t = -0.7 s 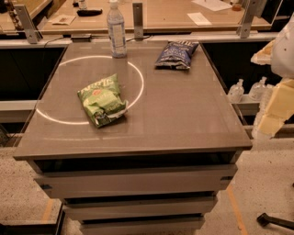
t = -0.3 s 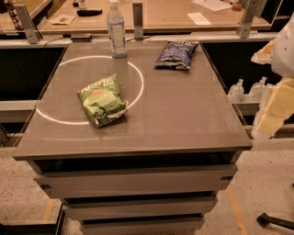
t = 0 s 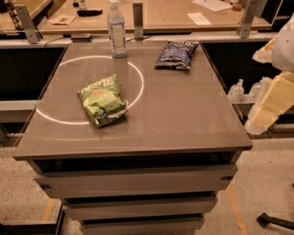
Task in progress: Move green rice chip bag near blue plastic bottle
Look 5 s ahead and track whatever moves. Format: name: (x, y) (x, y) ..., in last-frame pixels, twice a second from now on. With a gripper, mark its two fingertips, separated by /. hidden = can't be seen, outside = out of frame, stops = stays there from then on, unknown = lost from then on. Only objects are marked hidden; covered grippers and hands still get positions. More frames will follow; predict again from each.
robot gripper with yellow fingers: (250, 131)/(254, 57) (223, 109)/(240, 52) (195, 101)/(218, 52) (167, 100)/(190, 54) (153, 98)/(180, 55) (147, 96)/(177, 56) (140, 94)/(175, 56) (115, 96)/(163, 65) (89, 103)/(148, 71) (66, 110)/(132, 76) (63, 112)/(126, 81)

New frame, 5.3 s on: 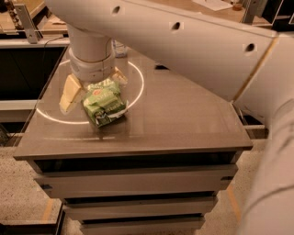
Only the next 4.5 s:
green chip bag: (102, 100) (103, 101) (105, 94) (107, 83) (102, 67) (94, 56) (89, 48) (85, 46) (82, 46) (81, 47)
robot gripper with yellow fingers: (65, 112)/(124, 84) (79, 115)/(126, 93) (90, 108)/(124, 91) (99, 94)/(120, 83) (96, 77)/(113, 67) (89, 64)/(105, 55) (86, 58)/(100, 49) (83, 57)/(95, 48) (81, 58)/(92, 49) (80, 60)/(91, 50)

